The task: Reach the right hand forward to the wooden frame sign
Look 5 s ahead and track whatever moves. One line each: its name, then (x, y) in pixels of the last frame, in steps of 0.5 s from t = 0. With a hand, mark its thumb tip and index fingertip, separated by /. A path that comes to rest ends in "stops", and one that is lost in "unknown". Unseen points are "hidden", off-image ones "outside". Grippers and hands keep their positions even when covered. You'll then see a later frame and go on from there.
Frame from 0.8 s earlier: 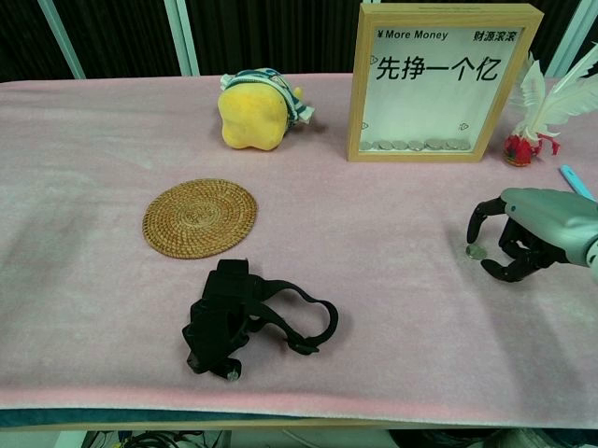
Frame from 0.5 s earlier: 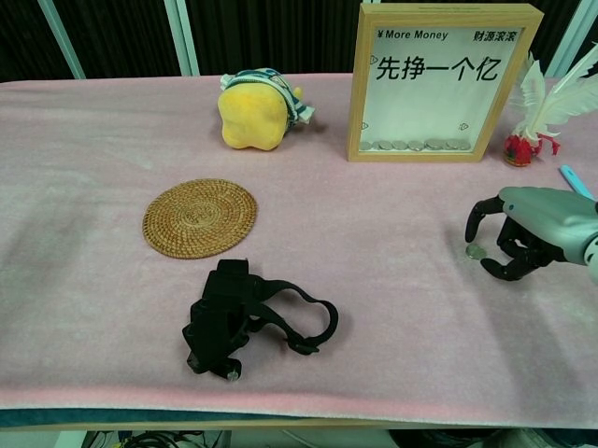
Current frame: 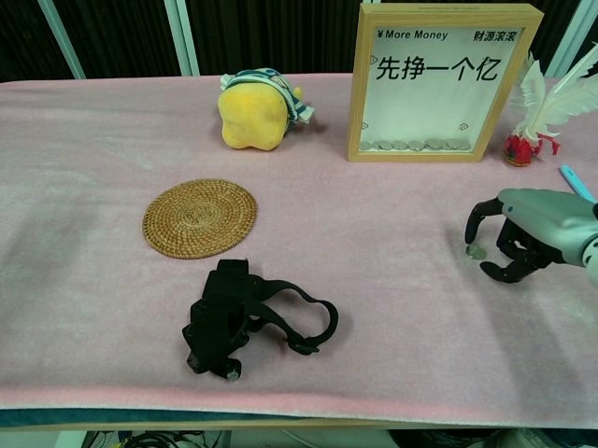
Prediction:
silver coin: (477, 252) (477, 252) (477, 253) (477, 250) (478, 249) (480, 251) (483, 250) (484, 247) (484, 202) (483, 77) (483, 2)
right robot hand: (482, 265)/(468, 241) (484, 266)/(470, 244) (486, 268)/(472, 245) (485, 267)/(472, 245) (480, 262)/(472, 246) (474, 254)/(473, 247) (476, 253)/(475, 245) (477, 251)/(477, 244) (477, 205)/(477, 197) (481, 78)/(478, 74) (484, 1)/(479, 0)

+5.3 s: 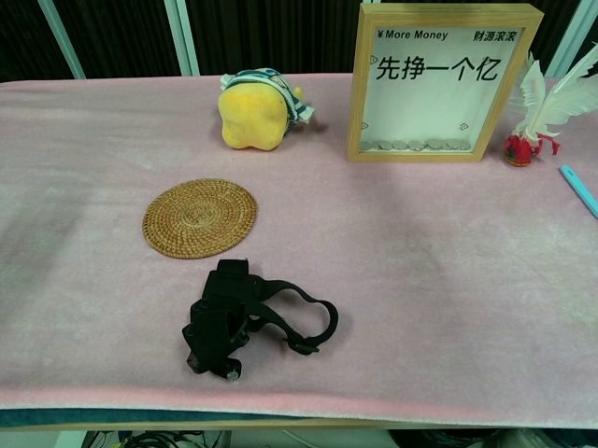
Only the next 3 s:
silver coin: hidden hidden hidden hidden hidden (432, 73) (420, 145)

